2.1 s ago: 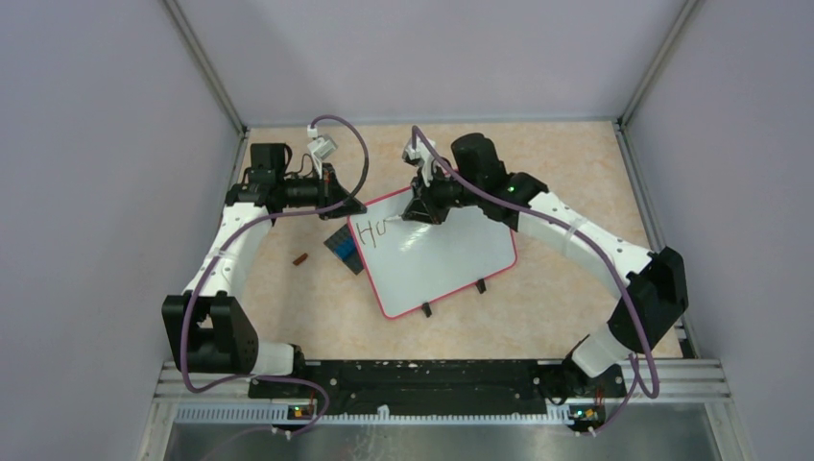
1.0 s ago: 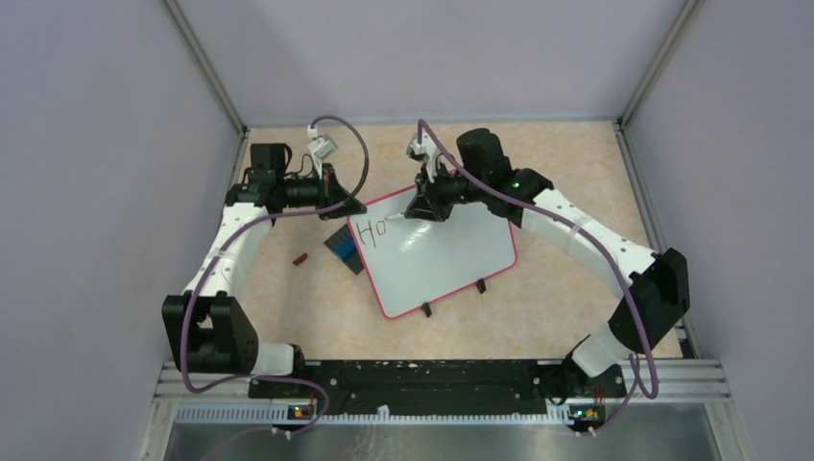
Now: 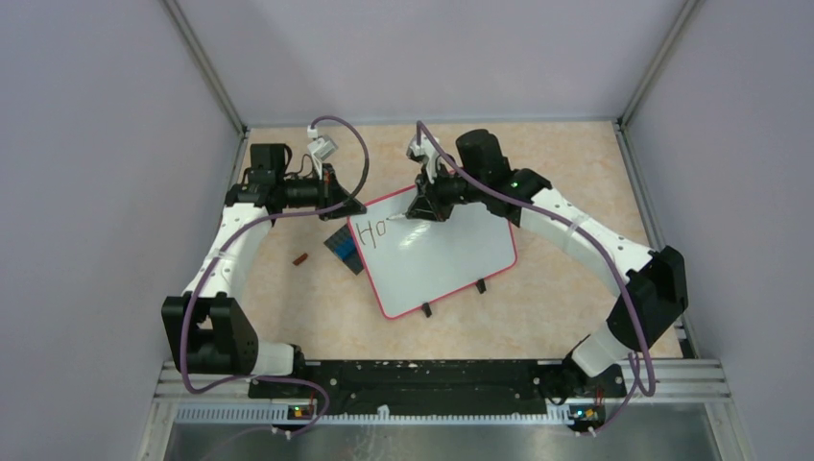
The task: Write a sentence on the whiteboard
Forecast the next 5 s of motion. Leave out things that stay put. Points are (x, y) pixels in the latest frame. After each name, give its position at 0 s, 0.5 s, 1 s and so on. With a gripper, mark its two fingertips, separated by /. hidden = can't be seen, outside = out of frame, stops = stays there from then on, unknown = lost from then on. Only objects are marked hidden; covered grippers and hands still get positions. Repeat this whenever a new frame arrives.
white marker pen: (403, 216) (404, 223) (405, 240) (405, 234) (406, 221) (405, 217) (407, 219) (411, 223) (410, 227) (410, 228) (414, 222)
robot's right gripper: (407, 213)/(408, 211) (408, 216)/(408, 214) (410, 238)/(411, 236) (408, 238)/(408, 236) (410, 218)/(411, 217) (408, 214)/(409, 212) (410, 213)/(411, 211) (415, 218)/(416, 217) (411, 226)/(412, 224) (413, 225)/(414, 223) (418, 218)/(419, 216)

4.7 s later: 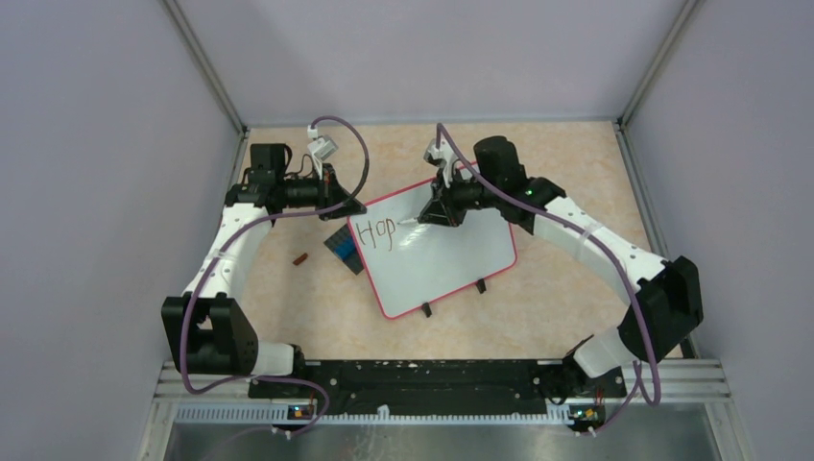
white marker pen: (415, 220) (414, 223) (419, 222) (422, 217) (417, 217) (413, 226) (420, 226) (426, 225) (431, 223) (435, 219) (435, 214)
robot's right gripper: (418, 218)/(419, 216) (418, 220)/(418, 218) (423, 220)/(424, 218) (427, 214)/(428, 213) (420, 213)/(421, 212) (418, 223)/(419, 221) (424, 225)/(425, 224) (430, 223)/(431, 221) (436, 219)/(437, 217) (441, 216)/(441, 215) (440, 210)/(441, 209)

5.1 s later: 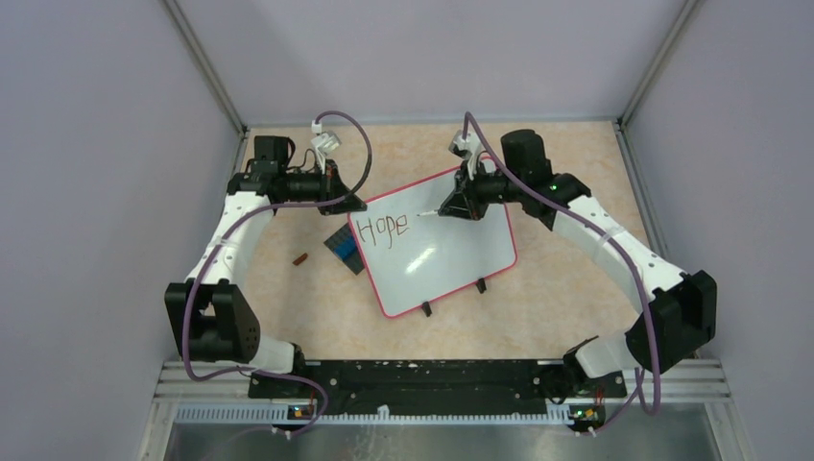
robot's right gripper: (440, 209)/(441, 208) (440, 203)/(441, 201) (435, 198)/(436, 197) (434, 204)/(435, 203) (440, 227)/(441, 226) (432, 227)/(432, 225) (431, 215)/(432, 214) (440, 211)/(441, 210) (447, 204)/(448, 203) (446, 206)/(447, 205) (440, 209)/(441, 208)

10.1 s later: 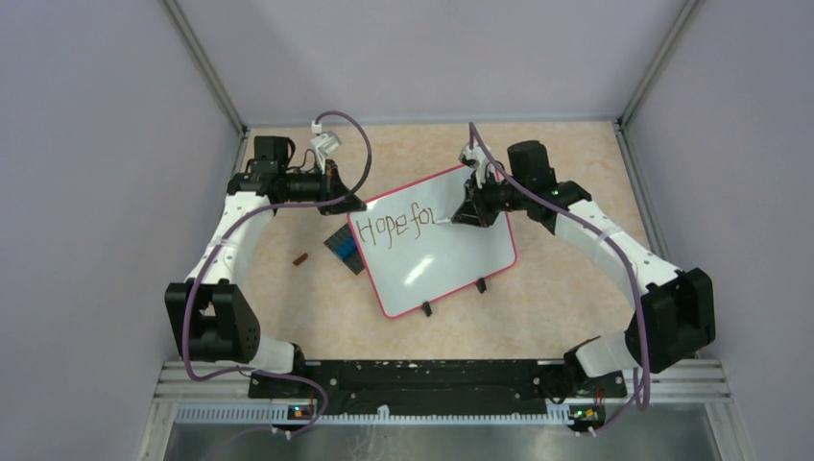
white marker pen: (448, 220) (449, 210) (450, 209) (453, 209) (458, 205) (462, 202) (461, 204) (466, 202) (467, 199) (462, 192) (462, 195)
robot's right gripper: (454, 217)/(455, 215) (454, 207)/(455, 206) (456, 206)/(457, 204) (458, 206)/(459, 204) (471, 197)/(472, 195) (465, 201)/(466, 200) (463, 202)/(465, 201) (472, 199)/(473, 198) (472, 197)/(473, 195) (467, 188)/(468, 186) (467, 192)/(468, 191)

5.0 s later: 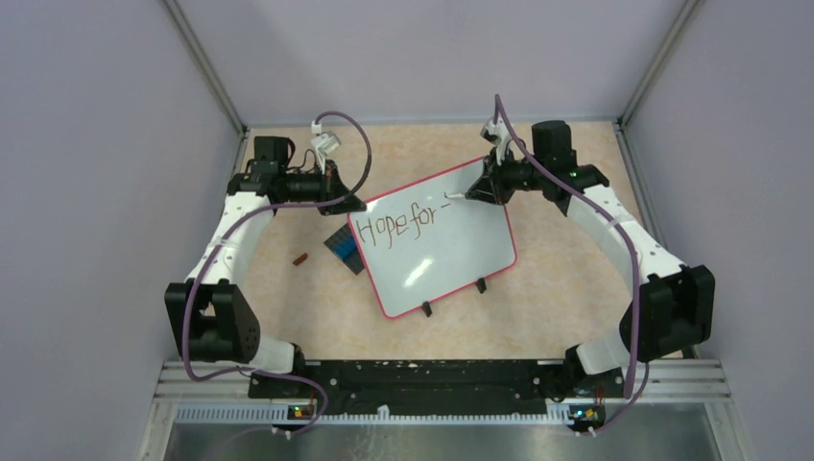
white marker pen: (462, 195) (465, 209) (467, 212) (469, 207) (468, 196) (468, 200) (469, 212) (469, 204) (470, 197) (473, 203) (476, 211)
robot's right gripper: (467, 193)/(468, 192) (469, 208)/(470, 207) (472, 212)/(473, 210) (474, 202)/(475, 200) (474, 192)/(475, 190) (472, 192)/(473, 191) (474, 210)/(475, 208) (474, 204)/(475, 202) (474, 195)/(475, 194) (478, 195)/(479, 194) (481, 209)/(482, 207)

